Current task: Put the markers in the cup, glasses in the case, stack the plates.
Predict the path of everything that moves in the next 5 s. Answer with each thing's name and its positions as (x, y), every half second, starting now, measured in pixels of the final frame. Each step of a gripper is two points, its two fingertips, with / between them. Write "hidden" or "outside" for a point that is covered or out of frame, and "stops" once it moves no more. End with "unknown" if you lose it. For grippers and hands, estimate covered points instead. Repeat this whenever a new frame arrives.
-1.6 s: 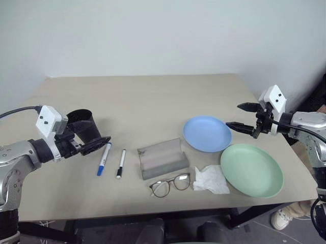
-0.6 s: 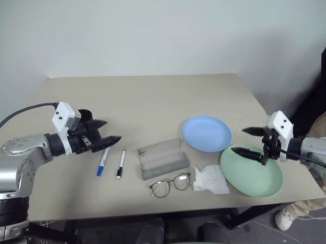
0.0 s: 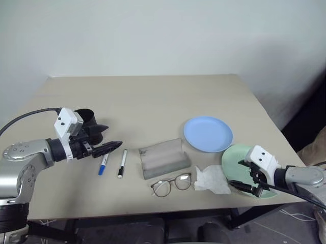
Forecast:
green plate: (252, 170) (260, 162) (267, 153) (259, 132) (224, 117) (210, 125) (208, 127) (206, 130) stops
right gripper: (238, 163)/(228, 182) (246, 159)/(239, 173) (253, 156)/(250, 164) (245, 140)/(243, 145) (216, 128)/(214, 132) (206, 134)/(203, 140) (209, 136)/(205, 146) (212, 137)/(207, 151) (209, 152)/(204, 168) (201, 165)/(198, 182) (197, 171)/(195, 185)

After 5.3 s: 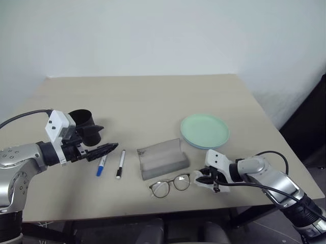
white tissue: (211, 180) (210, 151) (209, 123) (199, 133) stops
eyeglasses: (171, 185) (171, 185) (171, 185) (168, 186) (168, 186) (168, 186) (168, 186) (168, 186) (170, 186) (171, 184) (161, 158)
blue-capped marker: (104, 159) (103, 160) (102, 161) (99, 163) (99, 163) (101, 161) stops
left gripper: (104, 127)/(118, 144) (105, 126)/(119, 143) (106, 125)/(120, 142) (114, 131)/(127, 148) (143, 148)/(152, 168) (162, 165)/(167, 189) (168, 167)/(171, 190) (169, 170)/(171, 192) (171, 177)/(172, 188) (172, 179)/(173, 183) (162, 155)/(162, 158)
right gripper: (198, 171)/(196, 179) (197, 143)/(196, 148) (197, 115)/(196, 117) (199, 114)/(193, 124) (207, 117)/(202, 137) (208, 120)/(203, 140) (208, 121)/(202, 140) (207, 122)/(200, 141) (206, 122)/(199, 141) stops

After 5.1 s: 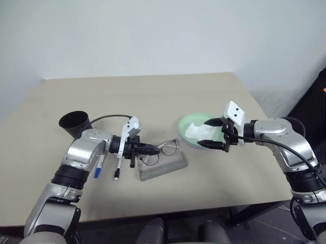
eyeglasses: (159, 152) (160, 167) (160, 169) (160, 169) (160, 169) hidden hidden hidden hidden hidden hidden
gray glasses case: (160, 160) (161, 162) (162, 164) (162, 164) (162, 164) (165, 171) stops
left gripper: (159, 149)/(160, 152) (160, 164)/(161, 167) (160, 150)/(161, 152) (160, 131)/(161, 133) (153, 146)/(155, 148) (156, 164)/(157, 166) (145, 165)/(147, 167) (109, 138)/(125, 150) (110, 144)/(128, 150) (117, 150)/(137, 156) (112, 159)/(131, 163)
right gripper: (204, 123)/(197, 142) (204, 123)/(197, 142) (204, 122)/(196, 142) (203, 122)/(196, 142) (208, 127)/(206, 149) (214, 129)/(213, 152) (214, 128)/(213, 150) (213, 130)/(211, 151) (210, 129)/(208, 151) (209, 129)/(208, 151) (207, 130)/(205, 152)

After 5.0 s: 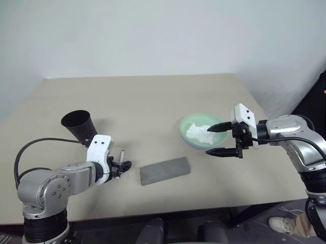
black-capped marker: (120, 165) (123, 164) (124, 164) (116, 126) (99, 85) (77, 81) (65, 92) (69, 103) (70, 109) (70, 115) (73, 119)
left gripper: (112, 159)/(131, 163) (112, 167)/(130, 172) (120, 171)/(124, 173) (113, 136)/(116, 138) (94, 97)/(97, 99) (66, 81)/(64, 85) (56, 86)/(54, 89) (66, 97)/(63, 100) (67, 103)/(64, 106) (69, 111)/(66, 114) (73, 116)/(70, 119)
right gripper: (207, 130)/(205, 152) (206, 130)/(205, 152) (206, 130)/(204, 152) (204, 130)/(202, 152) (202, 129)/(200, 150) (200, 124)/(197, 145) (197, 117)/(194, 138) (197, 120)/(195, 142) (196, 120)/(194, 142) stops

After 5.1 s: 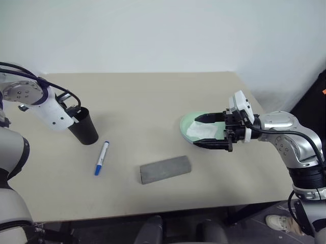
blue-capped marker: (102, 159) (102, 159) (98, 161) (94, 164) (96, 164) (96, 164) (97, 164) (98, 164) (100, 164) (112, 145) (107, 114)
left gripper: (74, 116)/(71, 119) (91, 94)/(76, 116) (106, 82)/(111, 103) (102, 104)/(124, 117) (98, 127)/(123, 136) (88, 137)/(113, 140) (92, 143)/(112, 145) (96, 149)/(110, 150) (102, 151)/(106, 153) (117, 130)/(121, 132) (108, 97)/(113, 99)

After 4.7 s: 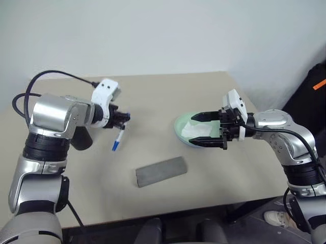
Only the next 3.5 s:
blue-capped marker: (121, 132) (97, 103) (76, 81) (72, 94) (71, 107) (70, 113) (72, 116) hidden
left gripper: (126, 115)/(130, 117) (96, 85)/(101, 87) (71, 64)/(76, 65) (65, 77)/(70, 79) (65, 91)/(70, 93) (64, 98)/(69, 99) (65, 102)/(71, 103) (55, 104)/(83, 107)
right gripper: (191, 118)/(188, 141) (190, 113)/(188, 136) (190, 109)/(187, 132) stops

